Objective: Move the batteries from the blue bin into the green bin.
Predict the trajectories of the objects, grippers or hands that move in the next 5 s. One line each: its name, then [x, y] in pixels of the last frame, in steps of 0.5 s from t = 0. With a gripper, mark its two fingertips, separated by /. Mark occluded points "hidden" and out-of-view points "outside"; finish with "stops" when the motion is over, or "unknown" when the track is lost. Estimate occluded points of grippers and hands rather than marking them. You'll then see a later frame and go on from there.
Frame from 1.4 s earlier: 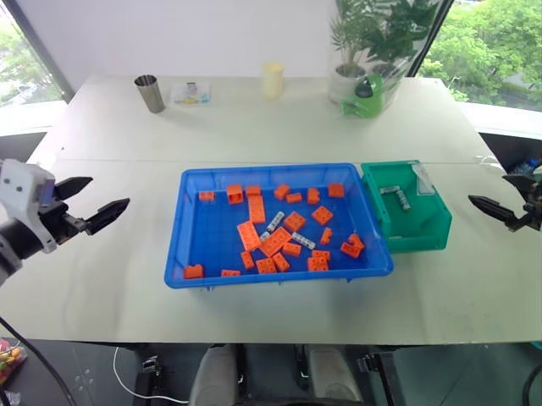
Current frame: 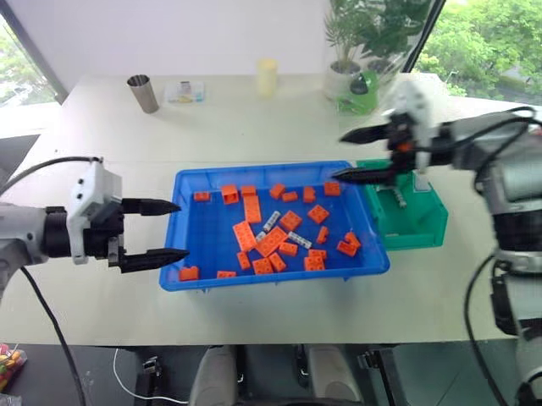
white battery: [259, 239] [261, 239] hidden [252, 240] [235, 237] [250, 233] [255, 231] [261, 216] [313, 187] [372, 201] hidden
white battery: [272, 221] hidden hidden hidden hidden [280, 224] hidden [286, 224] stops
long orange brick: [245, 236] [247, 235] [245, 234] [233, 242] [211, 248] [207, 250] [207, 250] [210, 248] stops
small orange brick: [243, 260] [245, 259] [244, 259] [243, 263] [238, 269] [236, 271] [237, 271] [239, 270] stops
square orange brick: [290, 221] [292, 221] hidden [299, 222] hidden hidden [295, 223] [298, 223] stops
left gripper: [181, 208]/[190, 252] [191, 211]/[198, 256] [196, 213]/[204, 259] [197, 210]/[206, 255] [200, 206]/[209, 252] [206, 201]/[216, 246] [207, 211]/[216, 253] [208, 212]/[219, 252] [210, 210]/[222, 248] [209, 205]/[221, 244] [210, 205]/[222, 244]
right gripper: [339, 140]/[330, 175] [259, 210]/[254, 222] [241, 238]/[237, 243] [231, 237]/[228, 243] [213, 245]/[209, 250] [252, 216]/[254, 240] [259, 222]/[260, 235] [266, 212]/[265, 220] [314, 172]/[307, 183] [360, 154]/[347, 174] [323, 179]/[315, 205]

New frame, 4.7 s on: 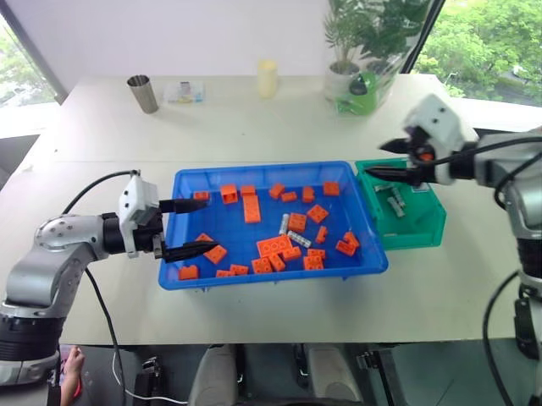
white battery: [285, 223] [289, 224] [288, 224] [319, 212] [360, 198] [400, 183] [390, 223] hidden hidden hidden [392, 227]
white battery: [300, 239] [304, 240] [304, 240] [303, 239] [302, 238] [302, 237] [302, 237] [302, 237] [304, 237] [339, 208] [392, 167]
small orange brick: [322, 234] [326, 235] [326, 235] [325, 235] [324, 235] [324, 235] [324, 235] [325, 235] [329, 237] [335, 239] [336, 239]
left gripper: [209, 203]/[220, 243] [211, 206]/[224, 245] [208, 204]/[221, 244] [208, 202]/[221, 242] [208, 200]/[220, 240] [208, 199]/[220, 239] [211, 195]/[223, 233] [210, 196]/[222, 234] [209, 194]/[222, 232] stops
right gripper: [379, 147]/[363, 171] [286, 200]/[283, 228] [285, 207]/[282, 233] [317, 202]/[313, 221] [357, 191]/[350, 204] [396, 181]/[387, 187] [371, 167]/[349, 190] [317, 222]/[302, 242] [310, 227]/[299, 243] [340, 204]/[334, 211] [392, 163]/[384, 171]

